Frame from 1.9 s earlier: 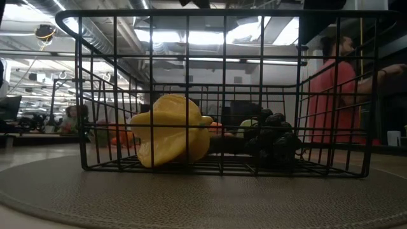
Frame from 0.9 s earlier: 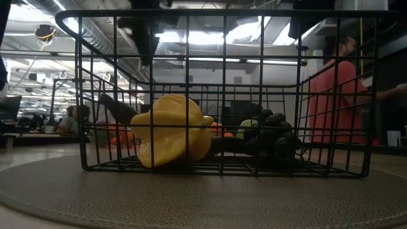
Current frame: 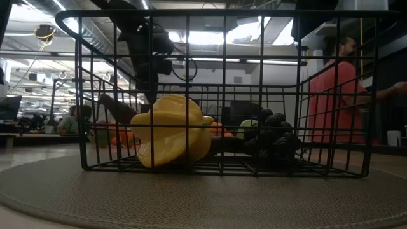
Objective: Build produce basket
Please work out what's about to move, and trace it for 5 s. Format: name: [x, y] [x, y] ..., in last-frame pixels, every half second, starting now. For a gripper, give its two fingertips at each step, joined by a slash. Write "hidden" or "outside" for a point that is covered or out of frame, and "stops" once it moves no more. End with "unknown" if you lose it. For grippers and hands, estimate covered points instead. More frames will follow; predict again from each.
carrot with green leaves: [144, 134] [144, 134] [144, 134] [144, 134] [144, 134] [148, 95] [162, 36] [182, 2] [195, 6] [201, 11] [207, 15]
left gripper: [153, 103]/[150, 106] [145, 118]/[141, 120] [148, 135]/[144, 135] [147, 136]/[144, 136] [146, 136]/[144, 136] [137, 97]/[134, 98] [151, 49]/[146, 50] outside outside outside [206, 23]/[184, 23]

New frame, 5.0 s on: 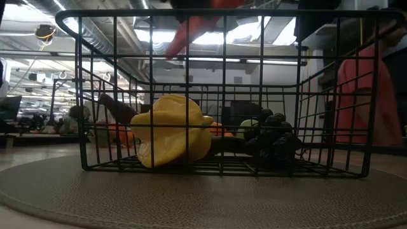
carrot with green leaves: [207, 15] [262, 112] stops
left gripper: [206, 23]/[184, 23] [207, 37]/[180, 31] [195, 23]/[176, 24] [179, 41]/[164, 38] [164, 67]/[156, 63] [156, 80]/[151, 79] [140, 101]/[136, 102] [127, 115]/[115, 116] [121, 130]/[105, 129] [121, 137]/[106, 135] [123, 140]/[110, 138]
right gripper: [297, 41]/[301, 40] [297, 41]/[301, 40] [297, 41]/[301, 40] [299, 43]/[303, 42] [301, 44]/[305, 43] [294, 53]/[300, 52] [286, 77]/[289, 77] [282, 85]/[286, 85] [280, 88]/[284, 88] stops

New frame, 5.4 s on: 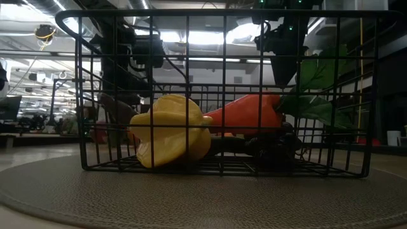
cluster of small oranges: [129, 135] [131, 135] [132, 135] [132, 134] [141, 109] [165, 61] [187, 20] hidden hidden hidden hidden
left gripper: [123, 142]/[113, 140] [123, 143]/[115, 140] [122, 143]/[116, 141] [125, 131]/[119, 130] [135, 98]/[130, 98] [161, 48]/[155, 48] [185, 5]/[178, 5] outside outside outside outside
right gripper: [280, 88]/[284, 88] [280, 88]/[284, 88] [280, 88]/[284, 88] [280, 88]/[284, 88] [285, 90]/[288, 90] [289, 91]/[293, 91] stops

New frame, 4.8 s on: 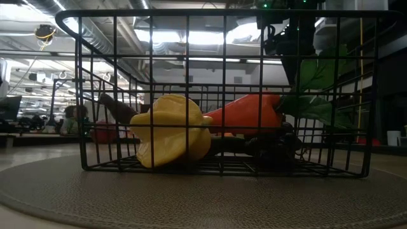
right gripper: [293, 91]/[296, 91] [292, 91]/[296, 91] [291, 91]/[295, 91] [291, 91]/[295, 91] [291, 91]/[295, 91] [291, 91]/[295, 91] [291, 91]/[295, 91] [291, 91]/[295, 91] [287, 90]/[291, 90] [279, 89]/[284, 89] [272, 88]/[276, 88]

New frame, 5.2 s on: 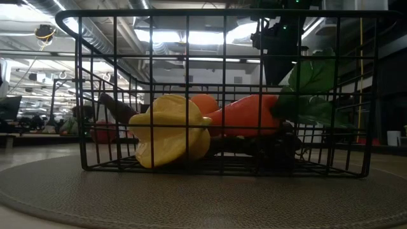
left gripper: outside outside outside outside outside [197, 54]/[173, 51] [203, 86]/[190, 85] [201, 115]/[192, 115] [202, 125]/[195, 125] [204, 129]/[197, 129] [206, 131]/[198, 131]
right gripper: [269, 88]/[273, 88] [269, 88]/[273, 88] [269, 88]/[273, 88] [268, 88]/[273, 88] [277, 88]/[282, 88] [288, 87]/[293, 87] [303, 62]/[307, 61] [314, 41]/[318, 40] [316, 38]/[319, 36] stops

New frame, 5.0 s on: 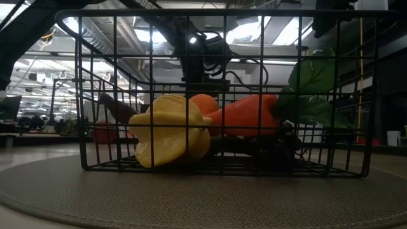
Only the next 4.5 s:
left gripper: [206, 131]/[198, 131] [204, 132]/[200, 132] [204, 132]/[201, 132] [205, 113]/[201, 113] [211, 87]/[208, 87] [216, 105]/[210, 105] [227, 124]/[218, 124] [228, 131]/[220, 131] [226, 135]/[220, 135] [227, 123]/[221, 123]

